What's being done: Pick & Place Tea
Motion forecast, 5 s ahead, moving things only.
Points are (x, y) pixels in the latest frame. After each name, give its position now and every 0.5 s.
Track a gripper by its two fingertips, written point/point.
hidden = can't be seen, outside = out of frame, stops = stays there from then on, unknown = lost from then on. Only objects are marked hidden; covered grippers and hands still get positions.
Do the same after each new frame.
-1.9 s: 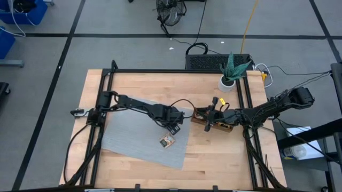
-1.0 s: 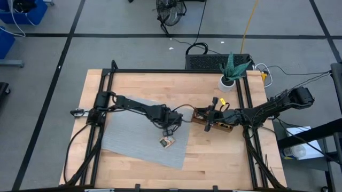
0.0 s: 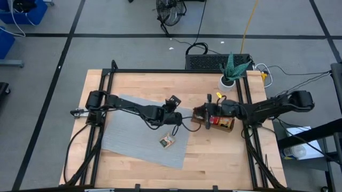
robot's left gripper: (174, 102)/(174, 103) (175, 106)/(175, 106) (175, 110)/(175, 110) (176, 110)/(175, 110) (176, 110)/(175, 112) (175, 111)/(175, 114) (181, 107)/(181, 107) (177, 96)/(177, 98) (181, 102)/(183, 108) (182, 101)/(183, 106) (183, 102)/(183, 104)
robot's right gripper: (192, 111)/(192, 109) (183, 110)/(183, 107) (176, 112)/(175, 107) (175, 111)/(175, 108) (175, 109)/(175, 109) (181, 102)/(181, 102) (191, 105)/(191, 105) stops

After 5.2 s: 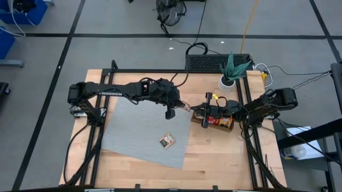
brown and pink tea packet: (184, 106) (185, 106) hidden hidden hidden hidden hidden hidden hidden (198, 113) (198, 113)
robot's left gripper: (183, 103)/(183, 104) (181, 101)/(181, 101) (185, 106)/(185, 106) (196, 114)/(196, 114) (198, 115)/(198, 115) (197, 115)/(197, 115) (197, 114)/(196, 114) (198, 110)/(196, 115) (197, 114)/(195, 121) (189, 121)/(187, 125) (157, 129)/(158, 132)
robot's right gripper: (191, 107)/(191, 107) (199, 99)/(199, 99) (208, 97)/(209, 96) (208, 97)/(208, 96) (208, 97)/(208, 97) (208, 97)/(208, 97) (208, 97)/(208, 97) (208, 97)/(208, 97) (207, 98)/(208, 98) (204, 100)/(204, 100) (204, 100)/(204, 100)

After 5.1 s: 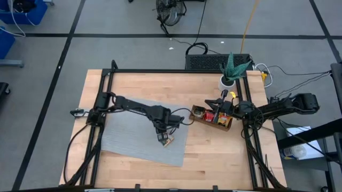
robot's left gripper: (159, 127)/(159, 130) (158, 123)/(160, 126) (167, 111)/(168, 115) (161, 134)/(161, 134) (164, 142)/(164, 143) (169, 142)/(169, 142) (172, 134)/(172, 134) (169, 141)/(169, 142) (164, 148)/(164, 148) (162, 143)/(162, 144) (160, 128)/(160, 128)

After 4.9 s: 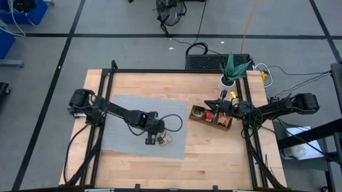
robot's left gripper: (158, 132)/(158, 133) (165, 144)/(165, 144) (166, 149)/(166, 149) (164, 147)/(164, 147) (162, 146)/(162, 146) (155, 129)/(155, 129) (164, 129)/(164, 133) (164, 133)/(164, 142) (165, 136)/(165, 140) (166, 123)/(166, 124) (175, 113)/(175, 113)
robot's right gripper: (204, 101)/(204, 101) (204, 101)/(204, 101) (204, 100)/(204, 100) (204, 101)/(204, 101) (204, 100)/(204, 100) (204, 100)/(204, 100) (204, 101)/(204, 101) (204, 101)/(204, 101) (204, 101)/(204, 101) (203, 103)/(203, 103) (186, 113)/(187, 107)

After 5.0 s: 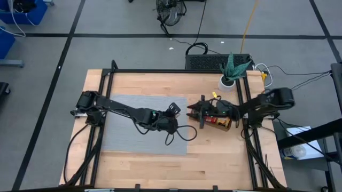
beige printed tea packet: hidden hidden hidden (180, 118) (180, 118) (180, 118) (180, 118) (180, 118) (180, 118) (182, 114) (188, 114)
robot's left gripper: (175, 113)/(175, 113) (175, 117)/(175, 117) (175, 117)/(175, 119) (174, 115)/(174, 117) (178, 113)/(178, 116) (179, 114)/(179, 117) (179, 116)/(179, 118) (179, 116)/(179, 117) (179, 115)/(179, 118) (179, 109)/(179, 109) (183, 113)/(182, 113)
robot's right gripper: (186, 113)/(187, 107) (176, 119)/(174, 114) (175, 118)/(175, 118) (183, 116)/(183, 116) (183, 119)/(183, 118) (183, 118)/(183, 118) (183, 118)/(183, 118) (183, 118)/(183, 118) (183, 118)/(183, 118) (183, 115)/(183, 113) (199, 101)/(201, 97)

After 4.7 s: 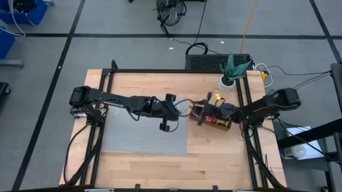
beige printed tea packet: (183, 112) (190, 115) hidden hidden hidden hidden (199, 113) stops
robot's left gripper: (179, 112)/(179, 112) (185, 111)/(185, 111) (192, 115)/(192, 115) (194, 112)/(194, 112) (193, 115)/(193, 115) (196, 115)/(196, 116) (198, 113)/(196, 120) (173, 122)/(165, 128) (146, 97)/(145, 106) (133, 94)/(135, 102) (134, 96)/(136, 103)
robot's right gripper: (187, 107)/(188, 103) (205, 98)/(207, 95) (207, 98)/(209, 94) (207, 98)/(209, 94) (207, 98)/(209, 94) (207, 98)/(209, 94) (207, 98)/(209, 94) (210, 104)/(212, 100) (213, 105)/(214, 102) (212, 108)/(213, 104) (213, 114)/(213, 110)

